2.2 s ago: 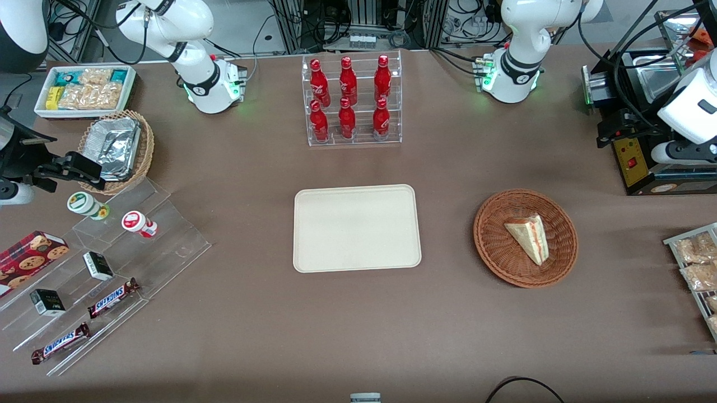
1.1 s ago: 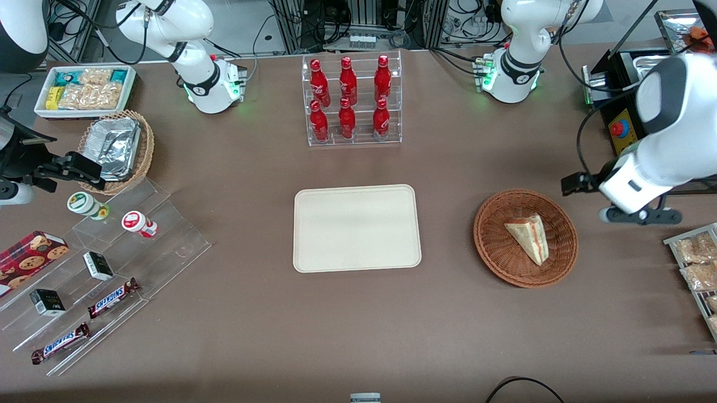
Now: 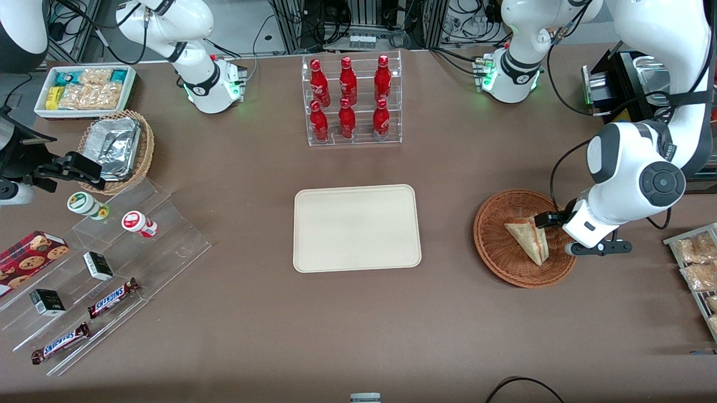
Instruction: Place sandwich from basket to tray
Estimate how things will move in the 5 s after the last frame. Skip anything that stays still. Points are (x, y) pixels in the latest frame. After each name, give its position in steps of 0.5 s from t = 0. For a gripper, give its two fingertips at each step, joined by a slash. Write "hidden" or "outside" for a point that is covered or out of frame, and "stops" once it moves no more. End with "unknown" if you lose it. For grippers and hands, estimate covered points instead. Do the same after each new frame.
triangular sandwich: (529, 237) (529, 237) (529, 237) (529, 237) (529, 237) (532, 237) (531, 236) (503, 233) (460, 230) (407, 226) (374, 223)
gripper: (540, 225)/(573, 223) (534, 228)/(564, 217) (532, 231)/(556, 214) (520, 232)/(544, 216) (519, 233)/(543, 217) (526, 230)/(535, 224) (539, 225)/(543, 223) (512, 224)/(517, 222) (453, 217)/(458, 215) (398, 211)/(403, 211) (370, 204)/(375, 204)

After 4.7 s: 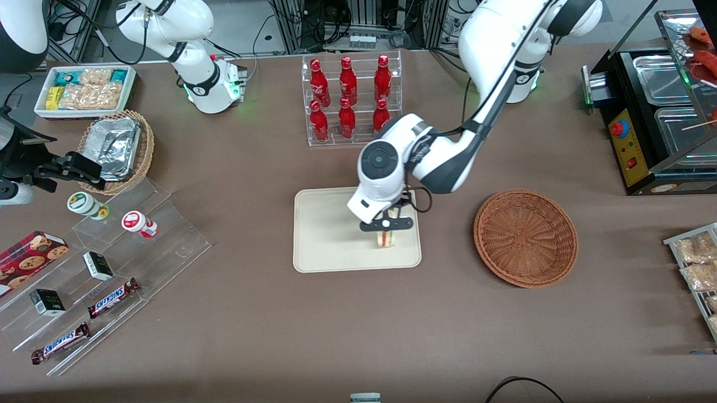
triangular sandwich: (385, 225) (366, 222) (357, 224) stops
gripper: (384, 208)/(389, 208) (364, 204)/(369, 203) (354, 208)/(358, 207) (353, 210)/(357, 210) (344, 213)/(363, 210) (333, 208)/(365, 203) (340, 203)/(374, 200) (399, 223)/(436, 218) (465, 229)/(505, 226) (532, 223)/(574, 224) (567, 191)/(611, 193)

